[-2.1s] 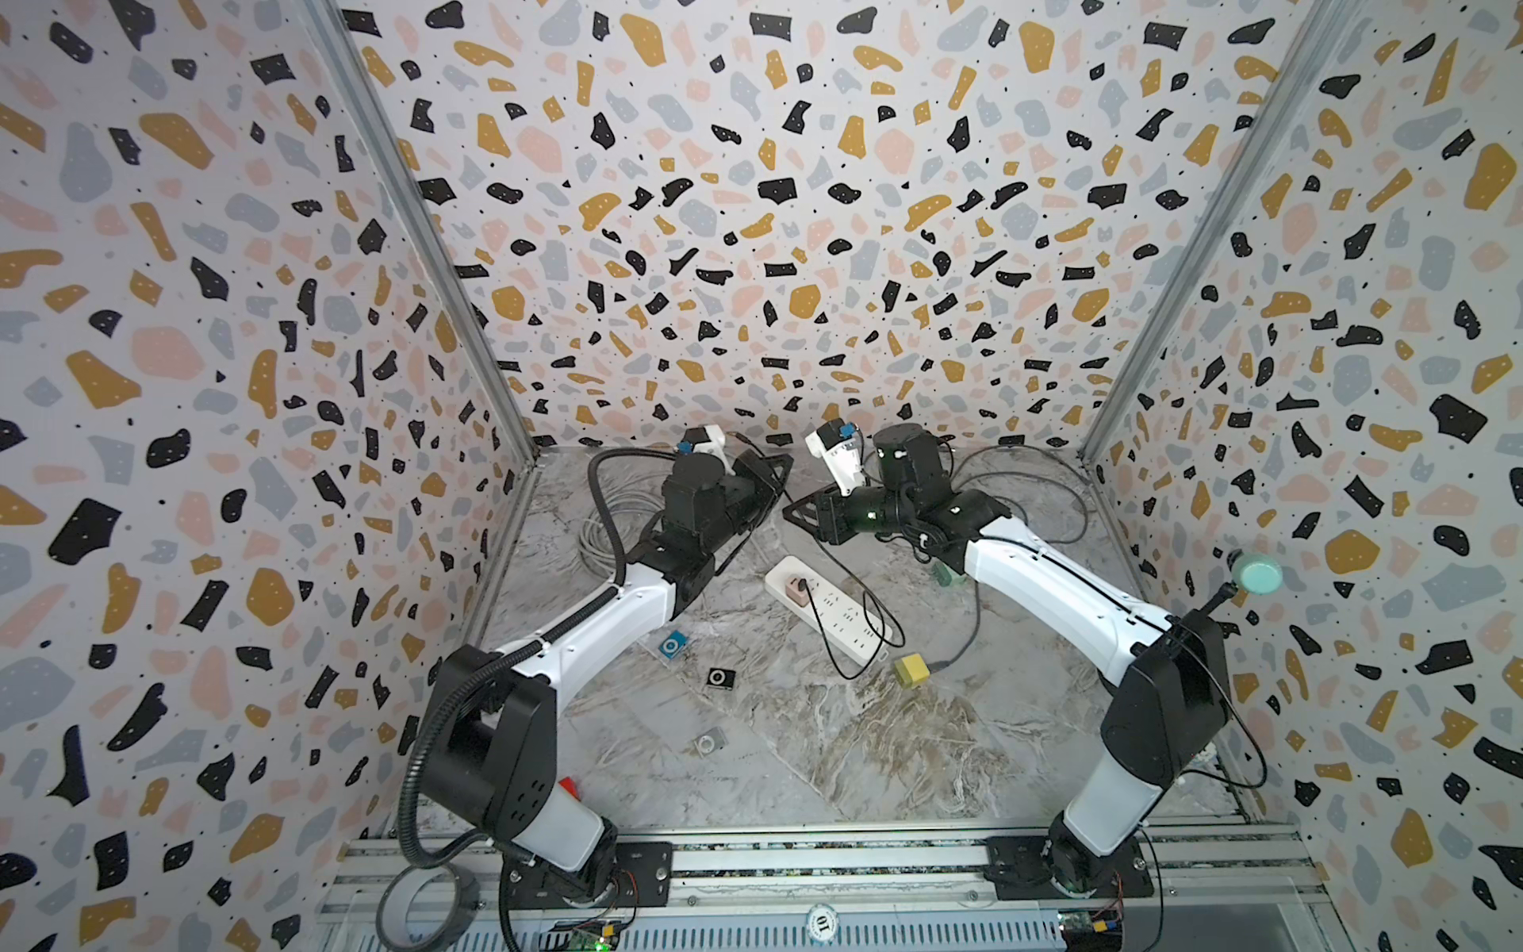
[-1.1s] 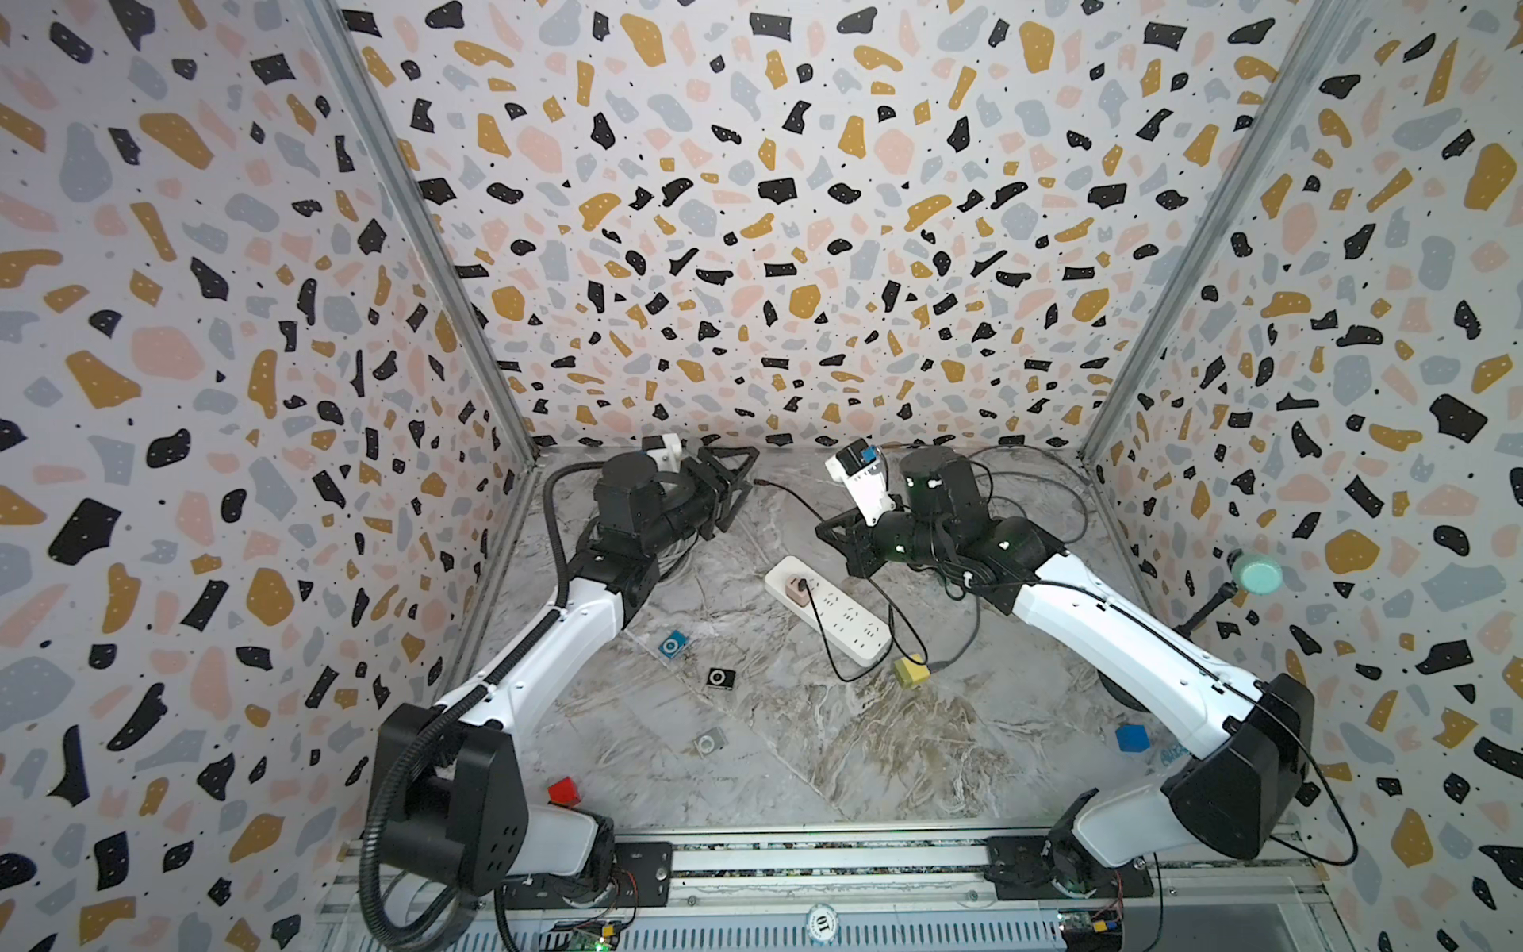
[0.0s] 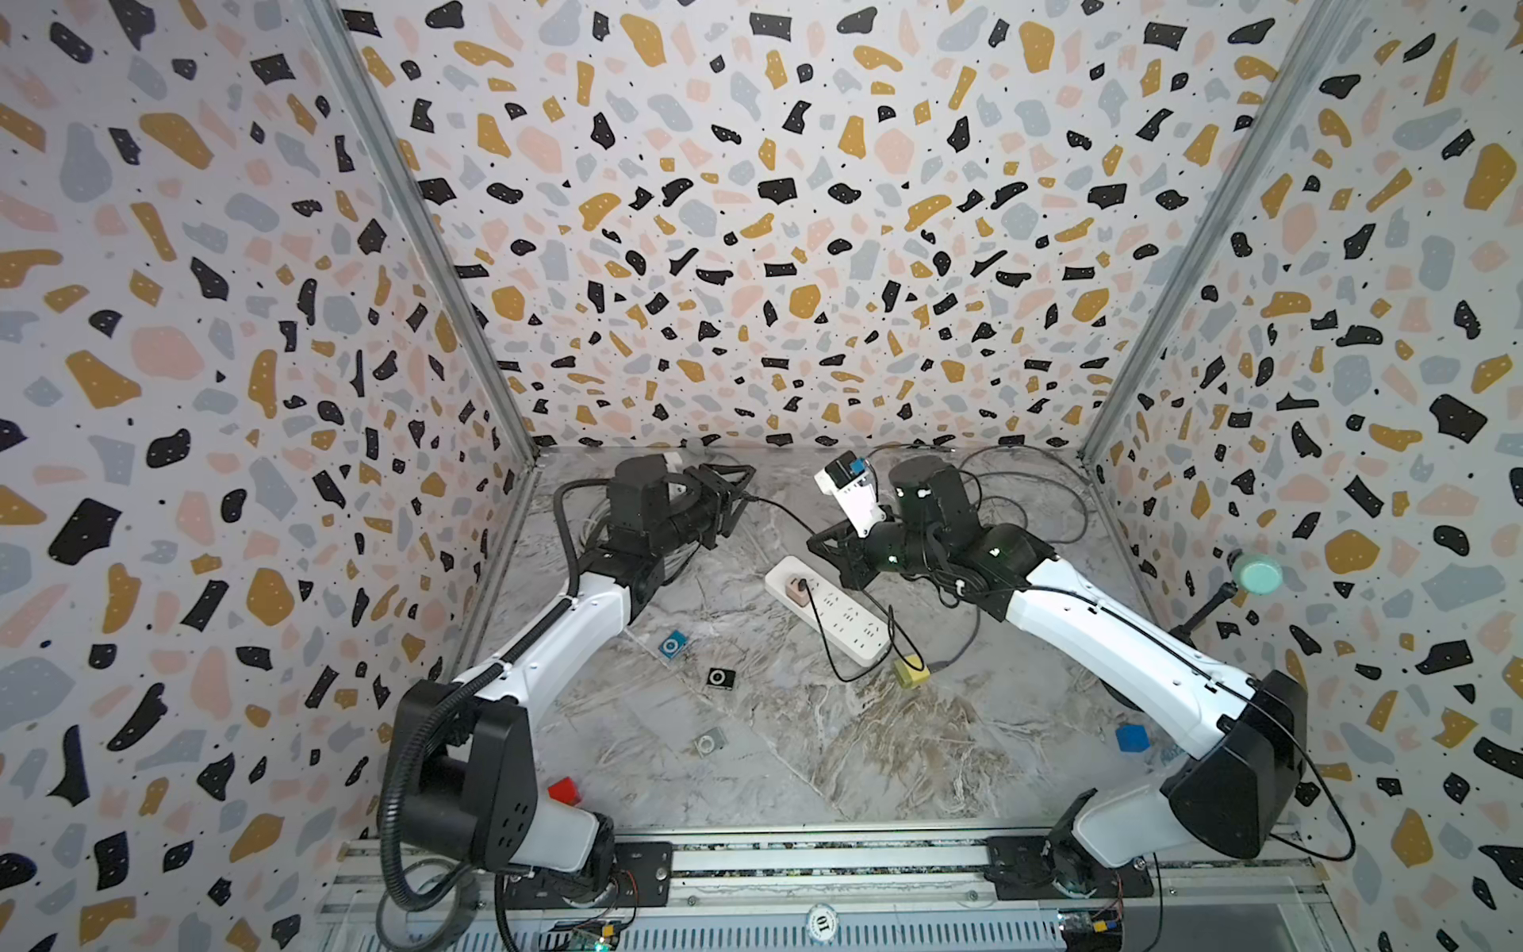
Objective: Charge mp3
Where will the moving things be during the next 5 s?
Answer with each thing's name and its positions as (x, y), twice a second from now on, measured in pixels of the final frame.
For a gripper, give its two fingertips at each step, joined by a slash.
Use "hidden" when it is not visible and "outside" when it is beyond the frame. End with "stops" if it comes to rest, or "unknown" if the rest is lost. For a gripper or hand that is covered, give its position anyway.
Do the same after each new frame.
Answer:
black charging cable: (850, 600) (850, 600) (850, 602) (858, 604) (861, 605) (861, 605) (861, 605) (861, 605) (876, 614) stops
robot's left gripper: (749, 494)/(753, 470) (751, 479)/(751, 476) (749, 476)/(749, 473) (756, 465)/(756, 463) (765, 471)/(765, 469) (765, 471)/(765, 468) (765, 470)/(765, 468) (765, 473)/(765, 470) (734, 478)/(730, 445) (762, 492)/(760, 470) (788, 503)/(788, 495)
robot's right gripper: (807, 544)/(808, 544) (807, 557)/(808, 556) (788, 555)/(811, 539) (760, 511)/(777, 501) (762, 495)/(772, 490) (760, 496)/(767, 492) (758, 495)/(766, 491) (763, 497)/(764, 496) (791, 510)/(793, 509) (786, 523)/(788, 522) (779, 537)/(781, 535)

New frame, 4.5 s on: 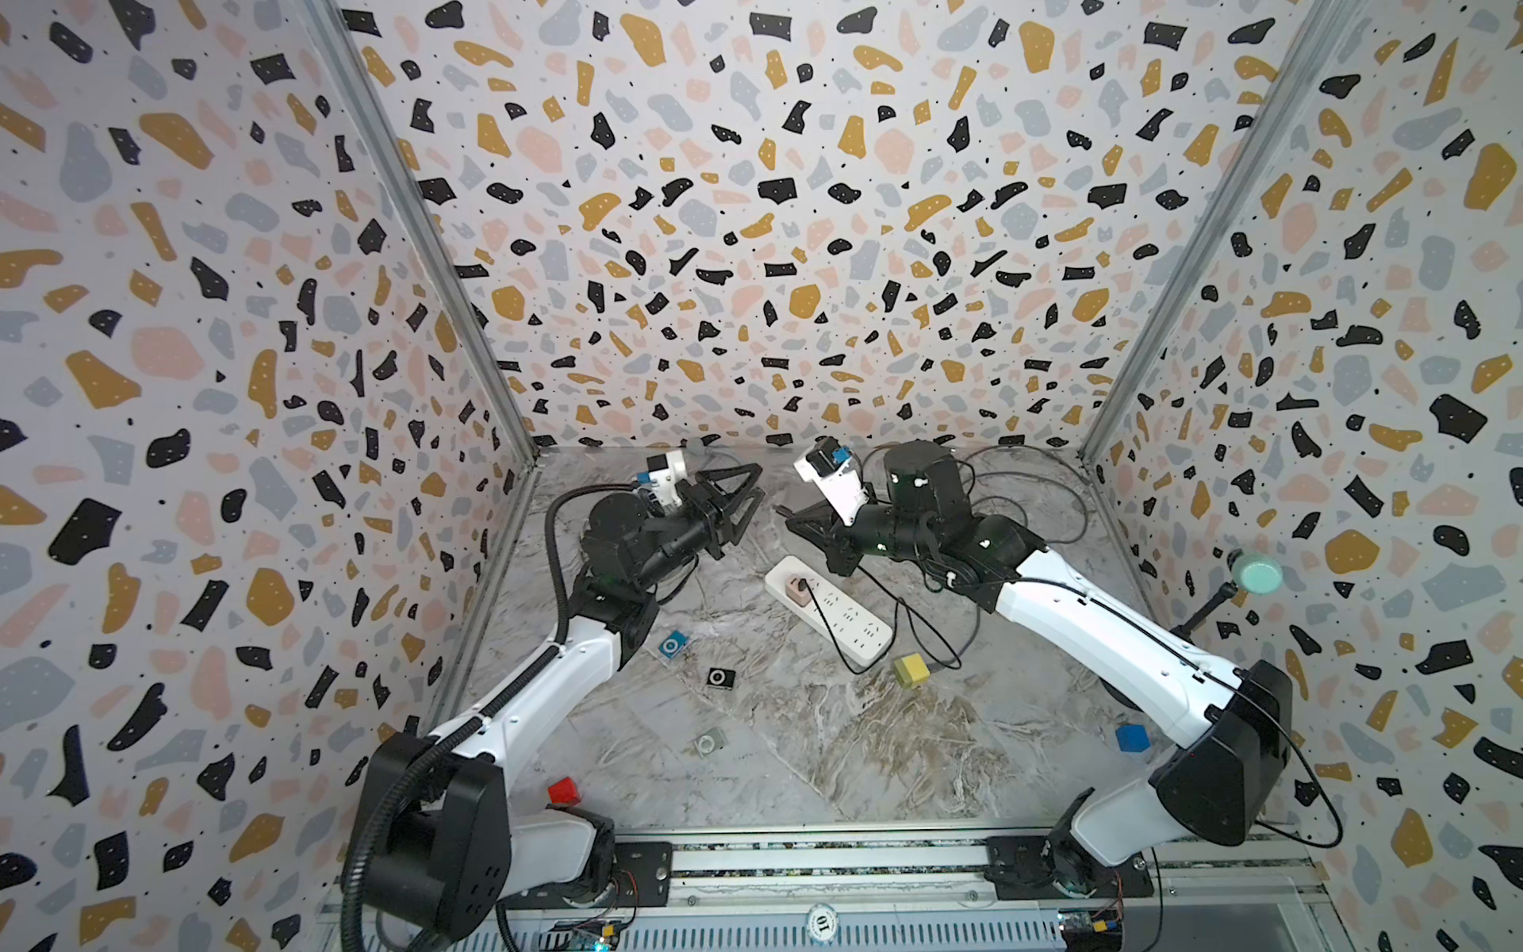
robot's left gripper: (762, 492)/(760, 470) (788, 503)/(788, 495) (790, 505)/(790, 502) stops

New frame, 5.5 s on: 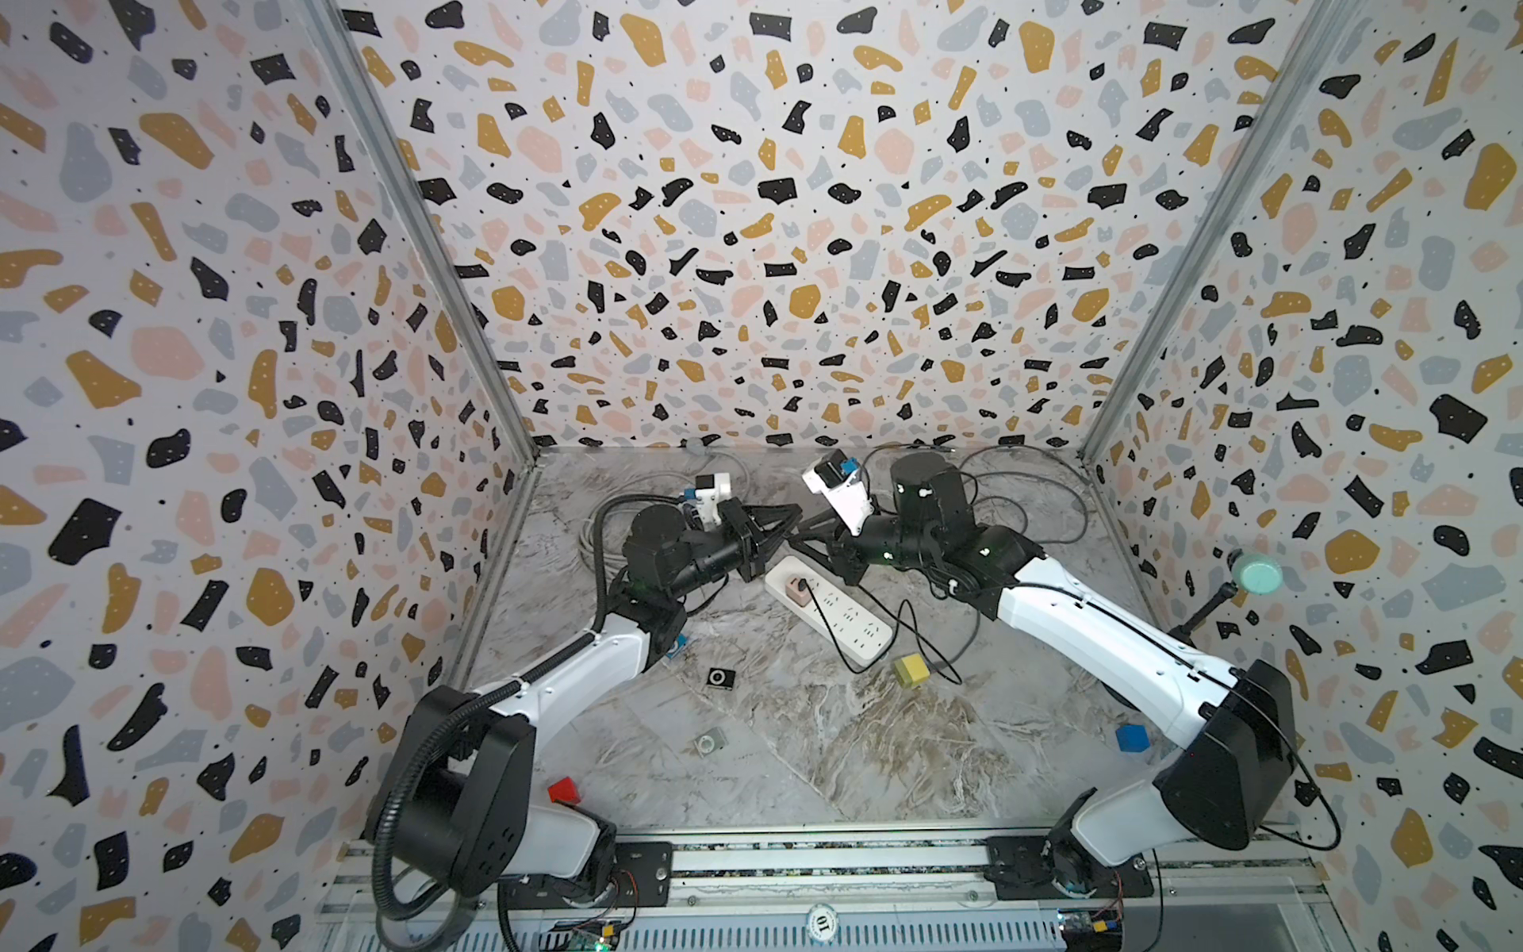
black charging cable: (880, 628) (880, 628) (882, 630) (885, 635) (889, 644) (891, 652) stops
robot's left gripper: (800, 514)/(800, 511) (800, 514)/(800, 511) (801, 514)/(801, 511) (728, 524)/(747, 491) (653, 624)/(691, 606) (674, 705)/(707, 689) (710, 689)/(737, 671) (717, 674)/(738, 662) stops
robot's right gripper: (790, 540)/(798, 529) (792, 537)/(794, 534) (792, 540)/(793, 539) (811, 557)/(812, 556) (828, 588)/(829, 587) (827, 607)/(828, 606) (827, 616)/(827, 615) (830, 623)/(831, 622) stops

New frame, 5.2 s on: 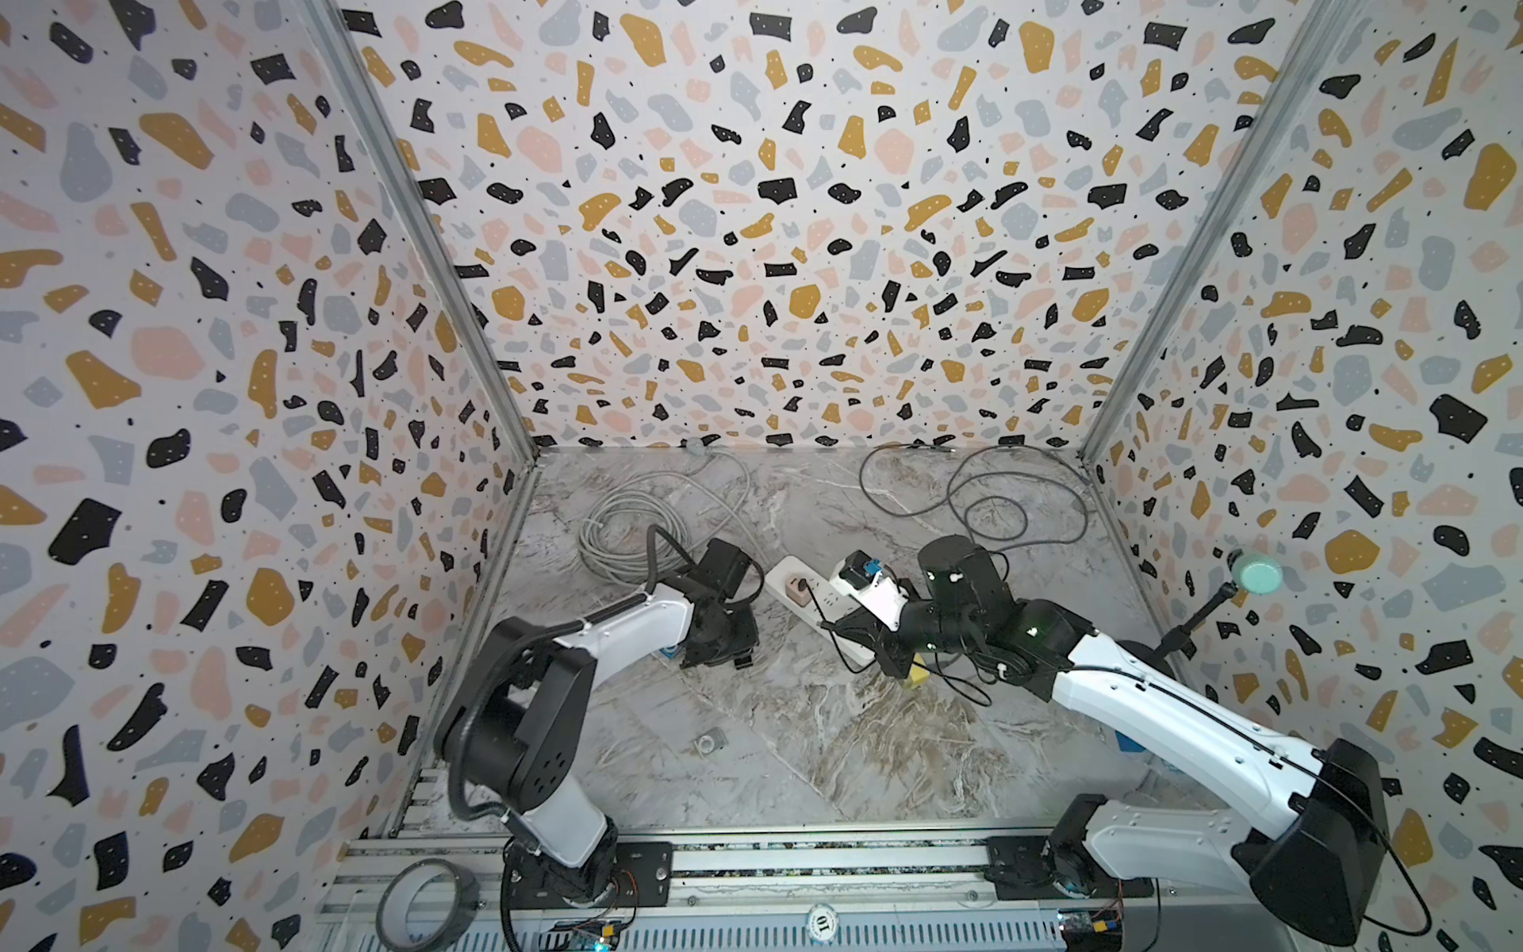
black mp3 player: (740, 654) (771, 602) (802, 578) (802, 581) stops
robot's left gripper: (734, 654)/(749, 649) (805, 547)/(815, 542) (801, 574)/(812, 571) (801, 576)/(813, 573) stops
robot's right gripper: (835, 629)/(836, 628) (797, 588)/(798, 587) (832, 580)/(833, 578) (835, 585)/(835, 583) (836, 597)/(836, 596) stops

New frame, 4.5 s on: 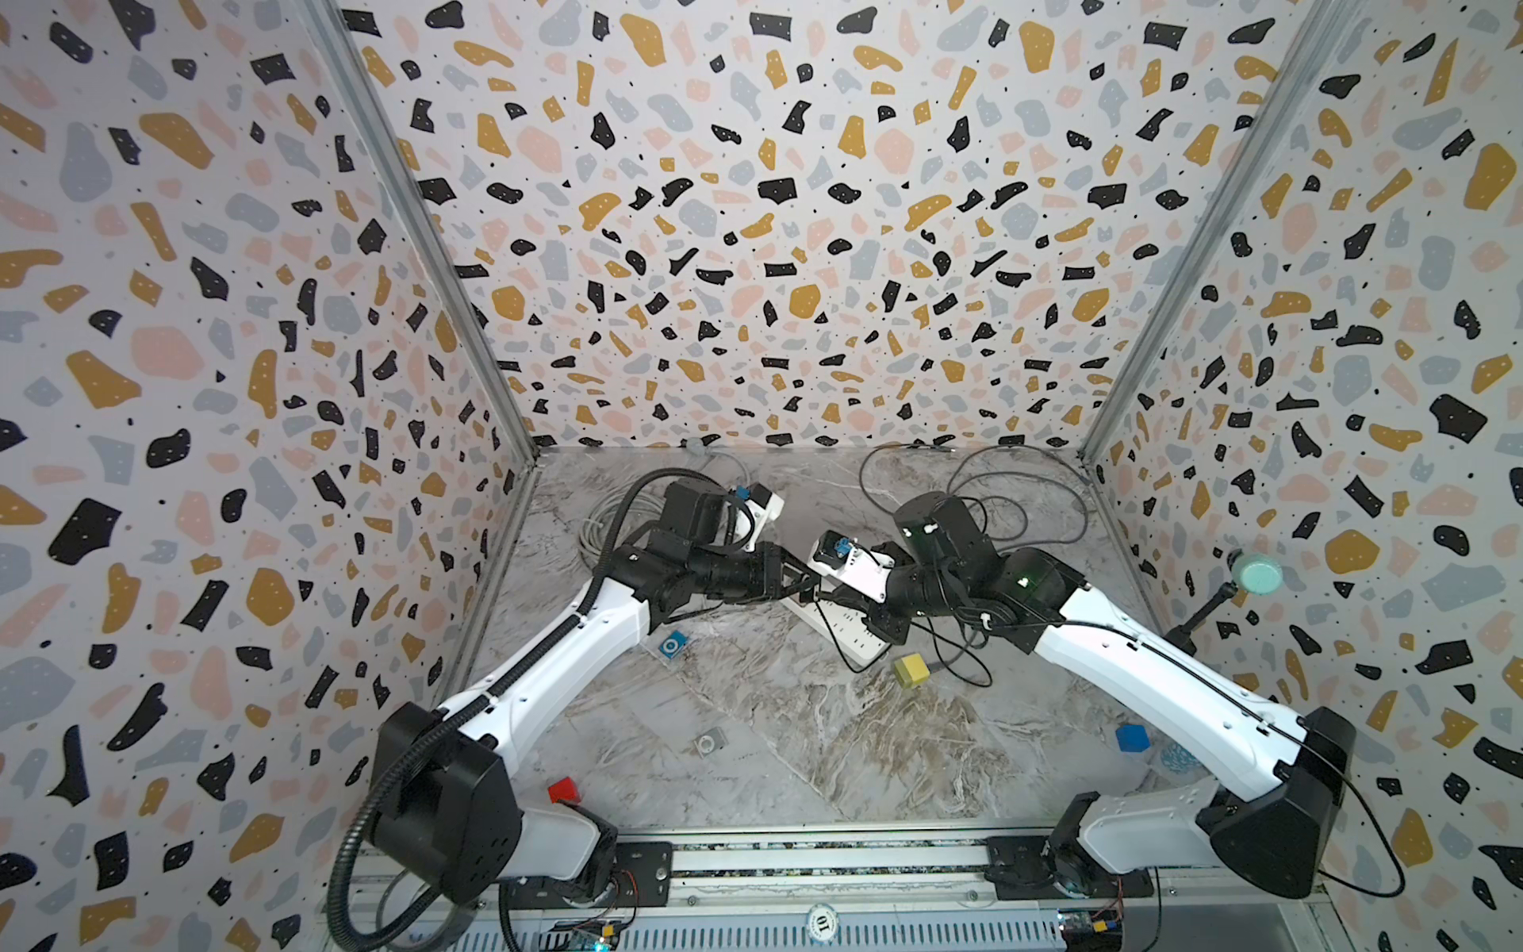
robot's left gripper: (807, 583)/(818, 580) (807, 585)/(818, 582) (807, 588)/(818, 586) (805, 602)/(817, 599) (805, 603)/(818, 600) (801, 608)/(814, 605) (802, 606)/(815, 603) (814, 602)/(827, 598) (817, 602)/(831, 600) (814, 599)/(829, 598) (808, 613)/(823, 614)
robot's right gripper: (831, 600)/(832, 598) (832, 602)/(832, 600) (833, 604)/(833, 602) (826, 616)/(827, 615) (824, 618)/(825, 616) (821, 622)/(821, 620) (823, 620)/(823, 619) (836, 616)/(836, 615) (837, 617)/(837, 615) (834, 614)/(835, 612) (836, 614)/(859, 571)

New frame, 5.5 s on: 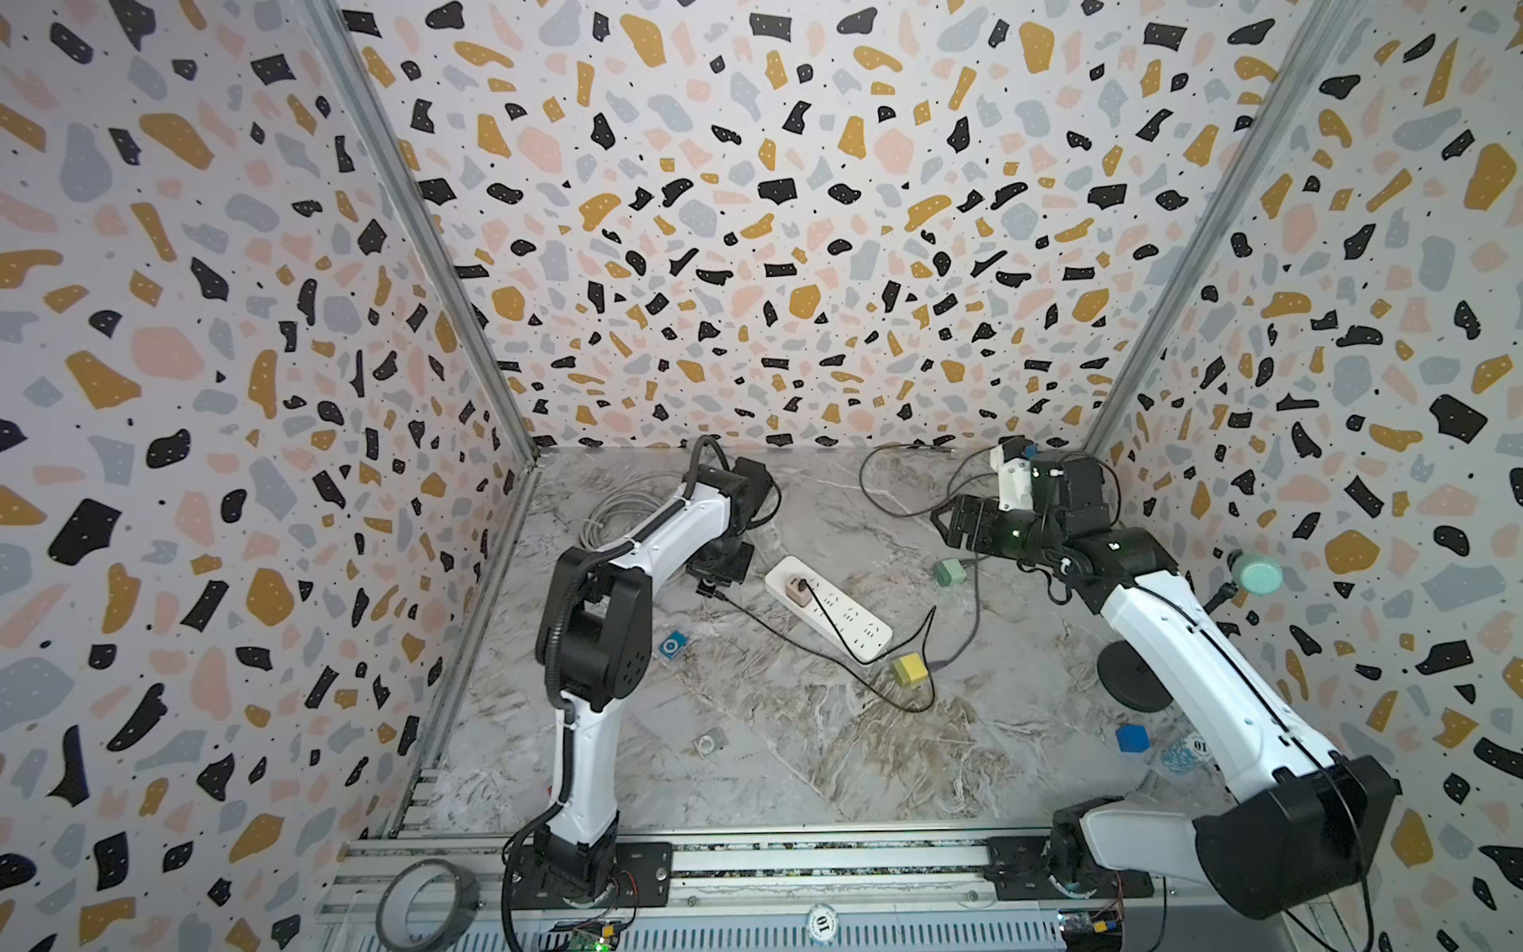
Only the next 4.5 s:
green charger plug: (947, 571) (947, 571) (947, 571) (945, 569) (938, 548) (928, 514) (889, 504) (877, 496) stops
grey charger cable: (971, 624) (971, 624) (971, 624) (971, 624) (959, 613) (940, 595) (933, 590) stops
robot's left gripper: (704, 577)/(719, 582) (699, 585)/(715, 594) (709, 509)/(761, 518) (717, 509)/(769, 515) (720, 509)/(769, 515) (791, 521)/(832, 525) (868, 507)/(896, 516) stops
robot's right gripper: (930, 512)/(974, 523) (942, 562)/(981, 582) (929, 556)/(964, 587) (929, 551)/(957, 583) (937, 555)/(953, 574) (924, 499)/(939, 512) (873, 478)/(888, 489) (865, 485)/(881, 496) (867, 488)/(883, 498) (894, 456)/(915, 475)

